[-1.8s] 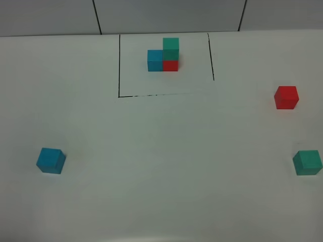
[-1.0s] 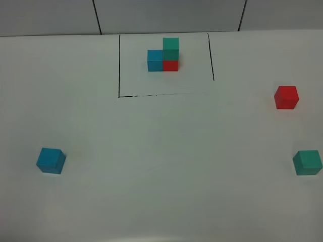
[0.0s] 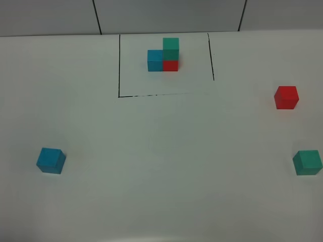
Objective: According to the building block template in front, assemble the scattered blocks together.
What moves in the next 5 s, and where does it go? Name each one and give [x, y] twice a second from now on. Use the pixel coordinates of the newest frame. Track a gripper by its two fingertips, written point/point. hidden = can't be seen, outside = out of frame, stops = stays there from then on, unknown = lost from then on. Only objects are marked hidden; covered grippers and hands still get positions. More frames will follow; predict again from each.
left gripper: outside outside outside [54, 166]/[11, 163] [57, 165]/[15, 162] [60, 164]/[19, 160] [59, 165]/[27, 161] [58, 167]/[34, 162] [77, 158]/[58, 151] [107, 143]/[93, 134] [137, 128]/[127, 117]

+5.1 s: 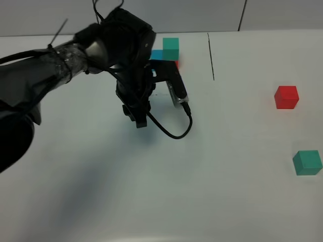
left gripper: [142, 126]/[133, 114] [161, 137]/[154, 121] [167, 142]/[162, 124] [165, 143]/[163, 123] [161, 124]/[155, 109] [132, 82]/[122, 73] [68, 49]/[57, 44] [27, 52]/[16, 49] outside outside outside

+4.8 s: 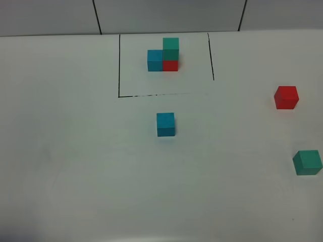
right gripper: outside outside outside outside outside outside outside [291, 103]/[320, 101] [278, 98]/[312, 97] [274, 97]/[307, 96] [283, 102]/[306, 100]

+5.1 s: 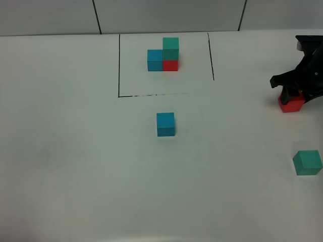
red cube: [291, 101] [251, 107] [211, 113] [194, 119] [188, 124] [188, 124] [185, 124] stops
right gripper: [284, 103]/[305, 100] [248, 113]/[259, 104] [212, 123]/[212, 108] [196, 128]/[194, 113] [190, 133]/[189, 117] [190, 133]/[188, 118] [188, 133]/[186, 117] [186, 133]/[185, 117] [186, 133]/[185, 117] [195, 140]/[198, 119] [241, 149]/[266, 136]

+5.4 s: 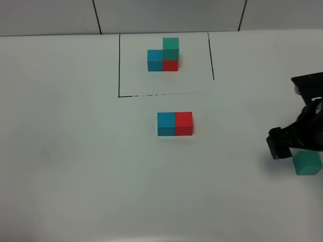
green cube: [307, 162] [307, 162] [307, 162] [307, 162] [307, 162] [307, 162] [307, 162] [307, 162] [305, 162] [295, 153] [265, 124]
right gripper: [278, 157]/[321, 150] [291, 170]/[322, 166] [290, 167]/[322, 163] [290, 168]/[322, 164] [290, 168]/[322, 164] [289, 168]/[322, 164] [288, 170]/[322, 166] [288, 171]/[322, 168] [295, 170]/[318, 167] [289, 161]/[307, 156] [264, 136]/[270, 121]

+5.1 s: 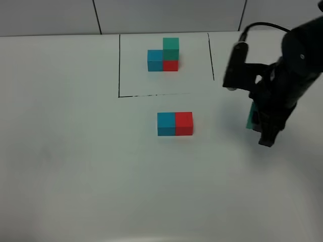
green cube: [258, 117] [228, 104] [221, 101] [210, 103] [198, 106] [189, 108] [184, 110] stops
right gripper: [258, 130]/[261, 113] [230, 117]/[229, 100] [224, 114]/[223, 97] [212, 116]/[211, 99] [201, 117]/[199, 101] [190, 120]/[189, 103] [184, 122]/[186, 105] stops

